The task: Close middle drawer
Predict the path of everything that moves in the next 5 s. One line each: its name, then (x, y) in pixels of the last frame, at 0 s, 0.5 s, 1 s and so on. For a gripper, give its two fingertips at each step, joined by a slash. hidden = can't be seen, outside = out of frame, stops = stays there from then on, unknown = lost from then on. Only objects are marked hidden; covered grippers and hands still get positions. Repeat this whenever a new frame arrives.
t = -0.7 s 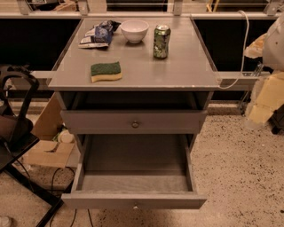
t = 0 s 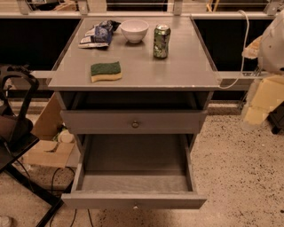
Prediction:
gray wooden drawer with knob: (134, 169) (134, 169) (134, 169) (134, 169) (134, 169) (134, 169) (134, 169) (134, 169) (134, 168) (135, 163) (135, 156)
robot gripper with yellow fingers: (243, 54)/(248, 127) (226, 95)/(225, 162) (216, 131)/(212, 193) (209, 157)/(204, 212) (203, 166)/(198, 209) (193, 187)/(187, 213) (182, 199)/(175, 217) (174, 201)/(167, 216) (171, 200)/(164, 213) (169, 196)/(163, 208) (167, 187)/(160, 199)

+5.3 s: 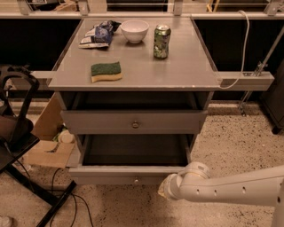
gray wooden drawer with knob: (135, 151) (135, 149) (135, 145) (136, 142) (136, 139) (136, 139) (136, 138) (136, 137) (136, 134) stops
robot gripper with yellow fingers: (165, 180)/(159, 193) (161, 171)/(156, 182) (158, 165)/(154, 174) (156, 161)/(151, 169) (153, 156)/(149, 163) (153, 156)/(149, 163) (152, 156)/(147, 167) (152, 154)/(145, 172) (154, 149)/(145, 176) (153, 155)/(148, 166) (157, 160)/(154, 167)

